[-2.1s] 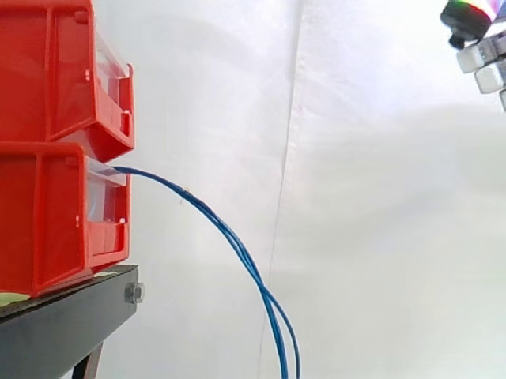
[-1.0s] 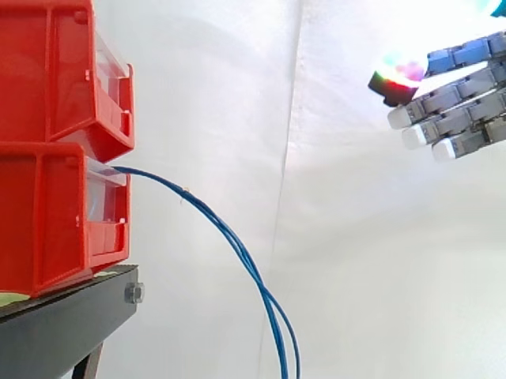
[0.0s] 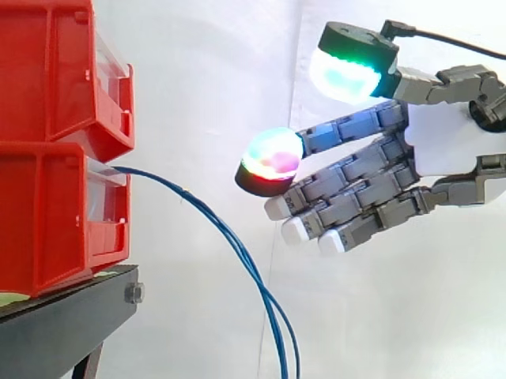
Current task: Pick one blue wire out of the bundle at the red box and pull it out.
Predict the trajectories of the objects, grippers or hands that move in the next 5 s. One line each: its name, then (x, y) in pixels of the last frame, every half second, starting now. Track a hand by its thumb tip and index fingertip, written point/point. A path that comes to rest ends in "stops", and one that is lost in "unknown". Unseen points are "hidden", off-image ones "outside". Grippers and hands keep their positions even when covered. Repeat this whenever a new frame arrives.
blue wire: (240, 242) (240, 242) (240, 242) (241, 242) (242, 242) (245, 242) (247, 242) (249, 241) (251, 241) (255, 239) (261, 230)
blue wire: (236, 243) (236, 243) (236, 243) (237, 243) (238, 243) (241, 243) (243, 243) (245, 242) (247, 242) (251, 240) (257, 232)
blue wire: (233, 245) (233, 245) (233, 245) (234, 245) (235, 245) (238, 245) (240, 244) (242, 244) (244, 243) (248, 242) (254, 234)
five-fingered robot hand: (338, 81)/(270, 156) (312, 105)/(242, 174) (304, 146)/(238, 214) (291, 161)/(226, 229) (279, 162)/(210, 233) (267, 163)/(193, 234) (256, 164)/(187, 231) (245, 166)/(183, 227) (235, 167)/(179, 223) (232, 181)/(180, 217) (231, 178)/(185, 210)

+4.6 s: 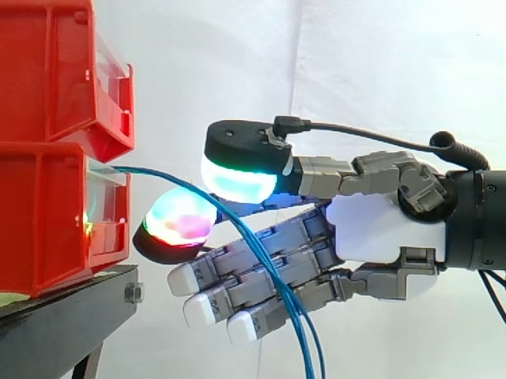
blue wire: (255, 238) (262, 228) (268, 219) (273, 214) (302, 196) (325, 171) (336, 156) (345, 155) (355, 155) (358, 154) (350, 153)
blue wire: (251, 240) (258, 230) (264, 221) (270, 217) (300, 198) (324, 174) (337, 162) (343, 159) (350, 155) (352, 153) (346, 154)
blue wire: (249, 242) (255, 232) (261, 223) (266, 220) (299, 199) (326, 179) (342, 170) (348, 165) (353, 160) (356, 158) (355, 163)
five-fingered robot hand: (232, 183)/(180, 216) (231, 177)/(186, 208) (233, 171)/(194, 201) (244, 171)/(206, 200) (301, 175)/(268, 207) (319, 149)/(285, 180) (325, 131)/(289, 162) (333, 126)/(290, 159) (340, 120)/(292, 157) (330, 117)/(294, 155) (337, 129)/(296, 155)

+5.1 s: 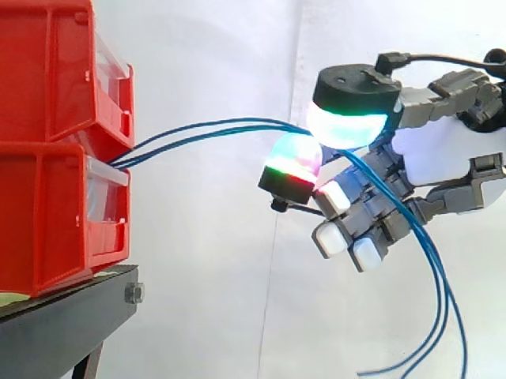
five-fingered robot hand: (340, 132)/(296, 155) (334, 116)/(297, 156) (329, 105)/(298, 157) (328, 113)/(300, 157) (335, 123)/(300, 157) (332, 117)/(298, 157) (326, 111)/(299, 157) (325, 113)/(300, 156) (324, 115)/(302, 155) (336, 127)/(300, 156) (343, 134)/(299, 156)

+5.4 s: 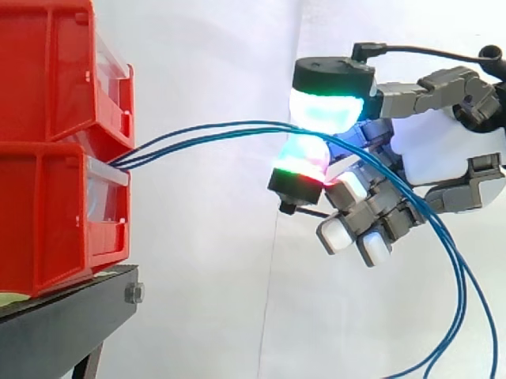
blue wire: (358, 149) (349, 150) (335, 157) (337, 156) (341, 152) (344, 152) (346, 155) (348, 157) (350, 158) (353, 156) (355, 151)
blue wire: (353, 149) (345, 150) (336, 160) (336, 161) (339, 157) (341, 156) (342, 157) (343, 158) (345, 159) (347, 157) (349, 152)
blue wire: (359, 156) (356, 159) (336, 162) (331, 173) (334, 171) (337, 168) (339, 167) (341, 166) (343, 164) (345, 161) (348, 156)
five-fingered robot hand: (321, 116)/(304, 155) (324, 120)/(304, 156) (334, 137)/(296, 160) (339, 132)/(293, 159) (328, 118)/(299, 158) (326, 119)/(303, 158) (328, 118)/(303, 160) (331, 116)/(304, 161) (325, 112)/(304, 161) (319, 110)/(304, 158) (322, 113)/(304, 154)

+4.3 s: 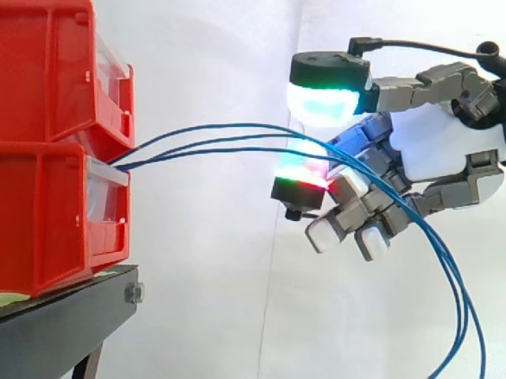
blue wire: (352, 158) (354, 153) (356, 149) (356, 144) (350, 144) (350, 144) (348, 144) (347, 147) (335, 146) (330, 145) (333, 141)
blue wire: (346, 159) (348, 154) (351, 149) (351, 146) (346, 148) (346, 148) (343, 150) (339, 156) (306, 188) (289, 209) (291, 212)
blue wire: (344, 163) (347, 158) (350, 153) (352, 152) (348, 155) (347, 156) (343, 159) (336, 167) (302, 199) (286, 220) (289, 222)
five-fingered robot hand: (318, 109)/(304, 160) (321, 112)/(304, 156) (324, 115)/(304, 151) (330, 112)/(303, 148) (334, 106)/(300, 148) (326, 104)/(300, 148) (330, 114)/(299, 148) (341, 117)/(297, 149) (340, 113)/(295, 151) (327, 105)/(296, 151) (321, 112)/(301, 148)

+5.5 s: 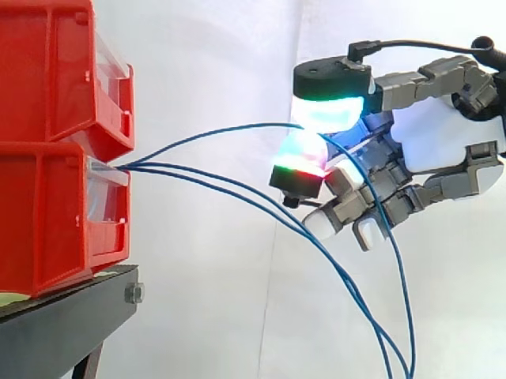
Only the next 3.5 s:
blue wire: (332, 141) (336, 135) (345, 130) (343, 134) (348, 146) stops
five-fingered robot hand: (323, 116)/(303, 151) (330, 113)/(311, 147) (352, 115)/(329, 148) (364, 124)/(342, 156) (366, 136)/(347, 167) stops

